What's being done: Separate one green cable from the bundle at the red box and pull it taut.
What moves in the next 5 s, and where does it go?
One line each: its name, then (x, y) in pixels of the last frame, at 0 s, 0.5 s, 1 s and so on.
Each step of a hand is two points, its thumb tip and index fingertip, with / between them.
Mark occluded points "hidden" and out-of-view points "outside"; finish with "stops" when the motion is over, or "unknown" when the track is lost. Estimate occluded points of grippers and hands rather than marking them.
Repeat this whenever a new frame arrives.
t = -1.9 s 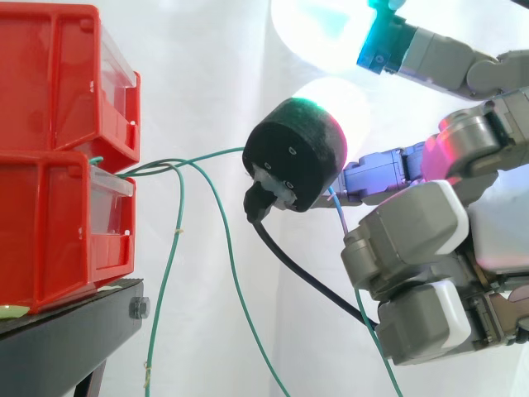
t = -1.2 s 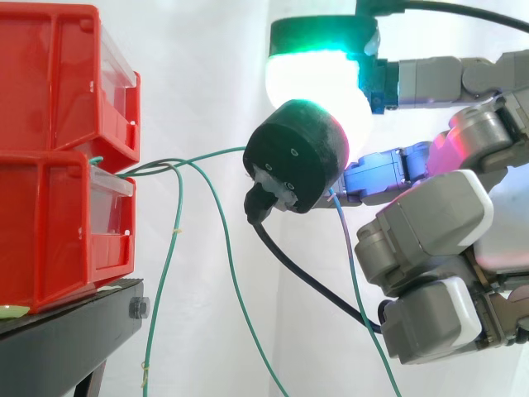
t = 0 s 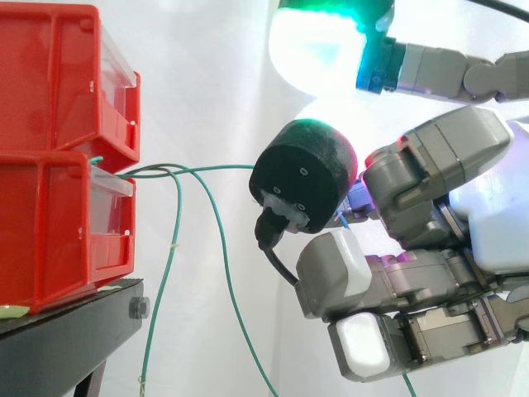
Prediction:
green cable: (298, 222) (294, 222) (290, 223) (289, 225) (289, 227) (287, 227) stops
robot hand with glowing fingertips: (308, 66)/(331, 122) (306, 74)/(317, 130) (304, 83)/(304, 137) (303, 88)/(288, 149) (302, 93)/(271, 160) (297, 93)/(271, 161) (293, 95)/(271, 161) (292, 96)/(279, 157) (293, 89)/(300, 149) (291, 93)/(308, 147) (294, 102)/(305, 150)

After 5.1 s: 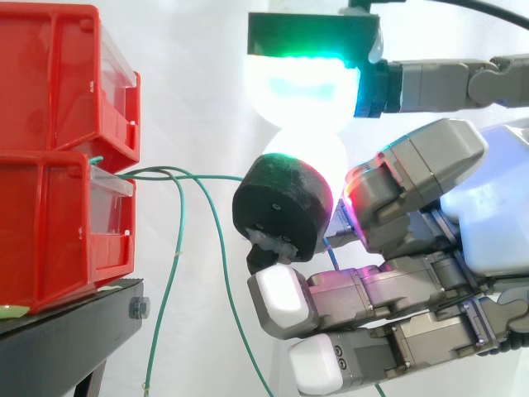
robot hand with glowing fingertips: (295, 104)/(304, 151) (298, 92)/(309, 148) (301, 80)/(314, 146) (304, 68)/(319, 143) (300, 83)/(297, 152) (306, 61)/(293, 153) (300, 58)/(320, 140) (295, 68)/(319, 140) (290, 77)/(318, 140) (286, 91)/(305, 144) (293, 79)/(285, 152)

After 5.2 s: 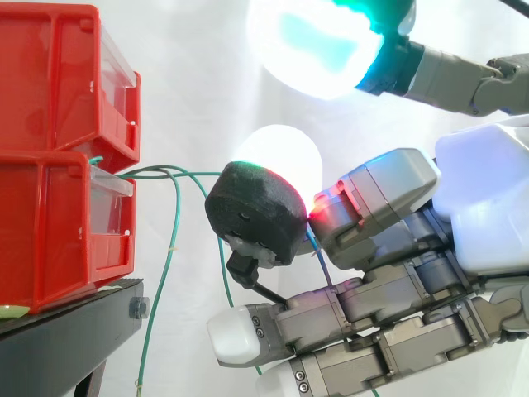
green cable: (279, 227) (276, 229) (271, 238) (307, 197) (270, 204) (181, 261) (161, 275) (175, 269) (181, 269) stops
robot hand with glowing fingertips: (298, 66)/(278, 156) (302, 44)/(223, 185) (314, 69)/(217, 238) (446, 72)/(368, 246) outside outside outside outside outside outside outside

